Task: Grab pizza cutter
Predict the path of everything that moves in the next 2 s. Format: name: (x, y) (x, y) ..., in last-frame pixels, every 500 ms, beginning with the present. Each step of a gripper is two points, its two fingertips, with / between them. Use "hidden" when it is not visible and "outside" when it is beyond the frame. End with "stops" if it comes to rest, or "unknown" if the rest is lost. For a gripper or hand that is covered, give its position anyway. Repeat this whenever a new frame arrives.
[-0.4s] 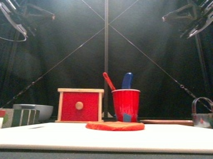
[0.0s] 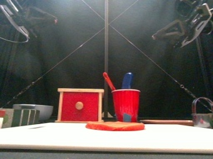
left gripper: (56, 22)/(56, 20) (60, 27)/(60, 25) (60, 34)/(61, 32) (59, 38)/(60, 35) (59, 41)/(59, 39)
right gripper: (153, 38)/(153, 36) (157, 50)/(155, 49) (160, 62)/(158, 61) (147, 67)/(143, 64) (123, 79)/(122, 74)

